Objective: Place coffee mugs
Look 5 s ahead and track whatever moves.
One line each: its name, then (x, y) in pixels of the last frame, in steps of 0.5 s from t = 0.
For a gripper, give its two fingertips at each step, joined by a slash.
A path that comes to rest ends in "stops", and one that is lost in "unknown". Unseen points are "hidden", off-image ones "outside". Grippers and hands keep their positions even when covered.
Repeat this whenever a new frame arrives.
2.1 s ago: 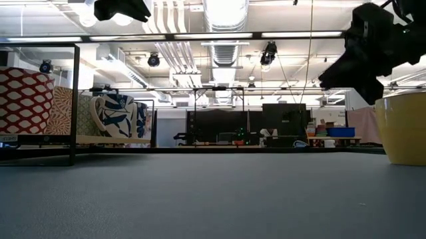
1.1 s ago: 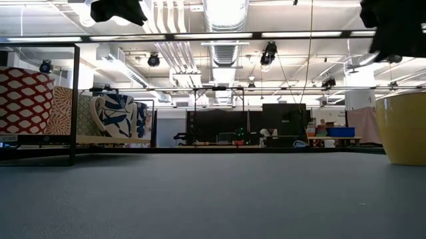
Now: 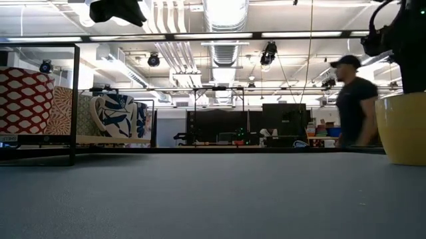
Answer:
yellow mug: (409, 129) (409, 129) (347, 119) (285, 110) (223, 100) (190, 119) (188, 131) stops
robot's left gripper: (142, 26)/(144, 22) (142, 26)/(144, 23) (140, 26)/(143, 22) (134, 24)/(136, 21) (120, 18)/(122, 15) (119, 17)/(121, 14) (118, 17)/(119, 14) (118, 18)/(119, 14) (117, 18)/(118, 15) (117, 18)/(118, 15) (121, 16)/(122, 12)
robot's right gripper: (412, 105)/(416, 106) (419, 119)/(421, 120) (382, 111)/(382, 111) (322, 112)/(323, 112) (241, 96)/(241, 96) (209, 111)/(210, 111) (206, 123)/(206, 123) (203, 119)/(208, 121) (218, 82)/(224, 86) (319, 31)/(323, 38) outside

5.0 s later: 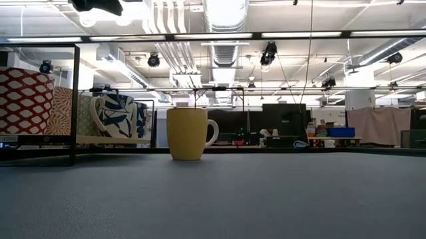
robot's left gripper: (121, 16)/(122, 12) (129, 10)/(130, 7) (129, 10)/(131, 6) (132, 11)/(134, 8) (137, 17)/(139, 14) stops

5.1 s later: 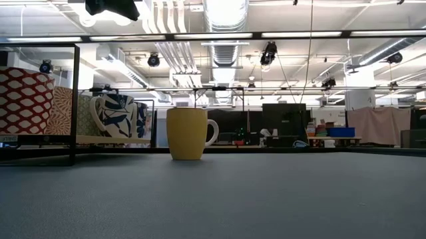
plain red mug: hidden hidden (278, 102) (215, 118) (197, 123) (183, 127) (180, 129) stops
robot's left gripper: (137, 20)/(139, 17) (135, 21)/(137, 18) (121, 20)/(123, 17) (117, 18)/(118, 15) (114, 18)/(115, 15) (114, 18)/(115, 16) (116, 20)/(117, 17) (124, 28)/(127, 25) (147, 49)/(150, 46) (163, 72)/(163, 70) (177, 89)/(177, 88)
robot's right gripper: outside outside (286, 101)/(286, 102) (233, 116)/(233, 116) (206, 117)/(206, 117) (200, 115)/(203, 117) (210, 85)/(214, 89) (264, 76)/(266, 79) (304, 90)/(305, 93) (333, 119)/(334, 121) (353, 140)/(353, 142)

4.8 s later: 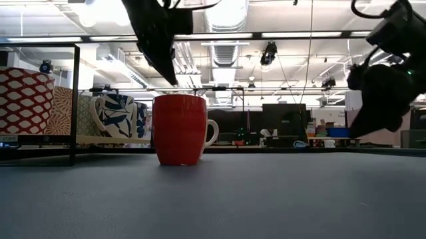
yellow mug: (190, 133) (190, 133) (190, 133) hidden hidden hidden (138, 88) (106, 91) (91, 108) stops
robot's left gripper: (174, 84)/(174, 82) (178, 103)/(178, 102) (182, 103)/(182, 103) (184, 112)/(185, 112) (185, 117)/(185, 117) (180, 110)/(180, 110) (140, 73)/(140, 73) (101, 75)/(101, 75) (82, 91)/(82, 91) (84, 93)/(83, 93) (85, 93)/(82, 93)

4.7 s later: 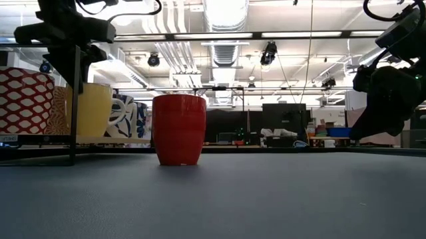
plain red mug: (180, 129) (180, 129) (180, 129) (180, 129) (180, 129) (180, 129) (180, 129) (179, 119) (158, 95) (134, 87) (112, 85)
robot's left gripper: (84, 93)/(83, 93) (88, 92)/(85, 92) (114, 61)/(111, 59) (157, 68)/(160, 64) (167, 89)/(176, 84) (164, 110)/(174, 107) (167, 111)/(169, 111) (168, 102)/(168, 102) (154, 78)/(154, 78) (114, 75)/(114, 75) (108, 69)/(108, 68)

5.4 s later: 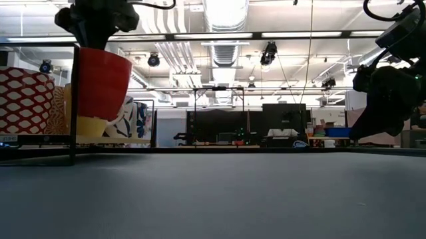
plain red mug: (101, 84) (84, 89) (62, 94) (62, 97) stops
robot's left gripper: (95, 67)/(95, 67) (75, 70)/(75, 70) (56, 75)/(57, 75) (56, 76)/(58, 75) (54, 75)/(58, 75) (60, 68)/(63, 67) (95, 35)/(97, 33) outside outside outside outside

